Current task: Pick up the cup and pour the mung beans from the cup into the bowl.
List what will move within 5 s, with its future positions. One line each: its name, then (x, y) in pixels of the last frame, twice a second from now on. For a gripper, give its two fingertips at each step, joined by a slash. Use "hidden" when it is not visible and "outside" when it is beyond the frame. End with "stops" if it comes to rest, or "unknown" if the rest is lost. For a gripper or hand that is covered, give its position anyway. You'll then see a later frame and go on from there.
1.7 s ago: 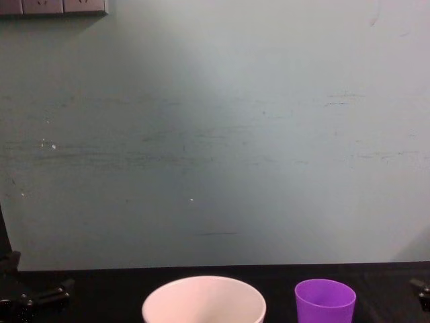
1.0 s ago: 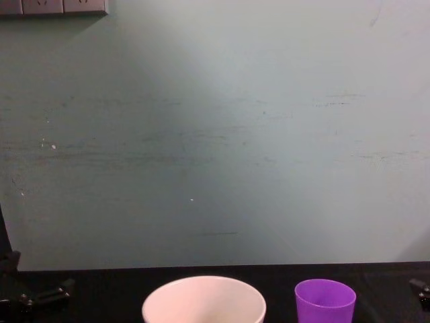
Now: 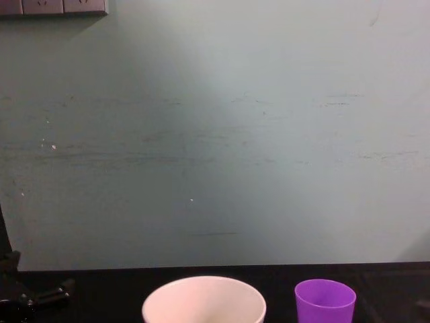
purple plastic cup: (325, 321) (325, 321) (325, 321) (325, 316) (329, 289) (330, 254) stops
right gripper: (418, 308)/(429, 287) (350, 316)/(385, 296) (296, 322)/(348, 302) (294, 315)/(342, 296) (299, 286)/(344, 268) (297, 247)/(344, 232) stops

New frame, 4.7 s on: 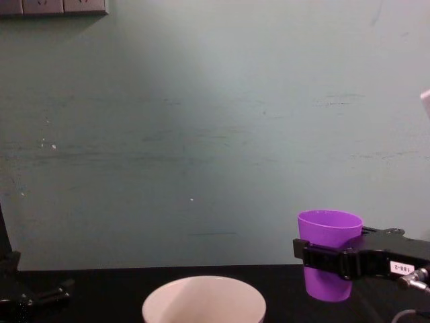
purple plastic cup: (329, 255) (329, 255) (329, 255) (329, 255) (329, 255) (322, 249) (296, 243) (267, 237) (242, 238) (234, 243) (230, 249)
right gripper: (296, 248)/(343, 233) (296, 248)/(343, 233) (296, 248)/(343, 233) (296, 248)/(343, 233) (296, 248)/(343, 233) (289, 249)/(331, 223) (268, 253)/(299, 217) (245, 258)/(262, 212) (226, 267)/(230, 209) (223, 274)/(216, 217) (223, 280)/(211, 225)

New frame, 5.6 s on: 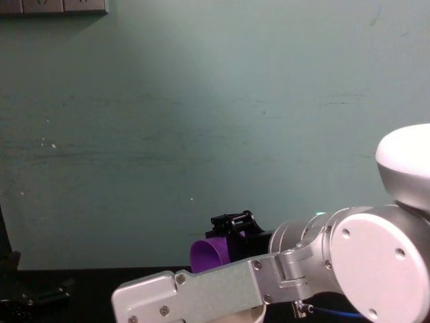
mung beans: hidden hidden (220, 273) (216, 274) (212, 275) (215, 275) (212, 279) (216, 278) (214, 281) (216, 282) hidden
right gripper: (223, 285)/(208, 234) (223, 285)/(206, 236) (224, 286)/(206, 238) (223, 285)/(204, 237) (221, 285)/(202, 237) (223, 284)/(204, 236) (223, 285)/(202, 237) (228, 281)/(205, 233) (228, 280)/(204, 232) (228, 281)/(202, 233) (231, 278)/(202, 231)

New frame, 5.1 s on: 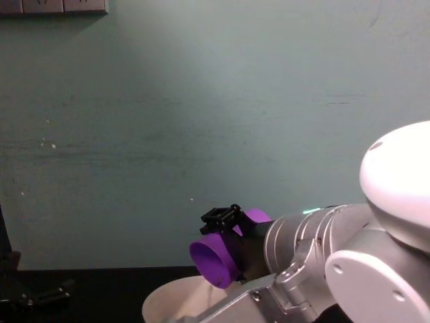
purple plastic cup: (229, 248) (229, 244) (226, 245) (253, 241) (281, 238) (304, 238) (308, 244) (316, 240) (318, 263) (320, 292) (321, 316)
right gripper: (232, 277)/(202, 231) (235, 268)/(196, 236) (234, 268)/(192, 240) (247, 256)/(234, 229) (261, 245)/(279, 220) (273, 237)/(315, 215) (275, 242)/(319, 221) (283, 236)/(328, 218) (287, 258)/(331, 240) (289, 287)/(333, 268) (292, 304)/(338, 284)

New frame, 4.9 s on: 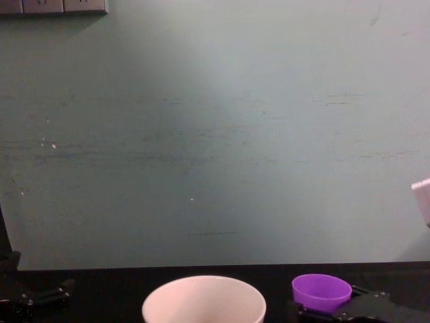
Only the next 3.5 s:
right gripper: (290, 310)/(335, 291) (301, 278)/(348, 260) (313, 245)/(361, 228) (338, 248)/(387, 232) (374, 274)/(423, 258) (380, 279)/(429, 263) stops

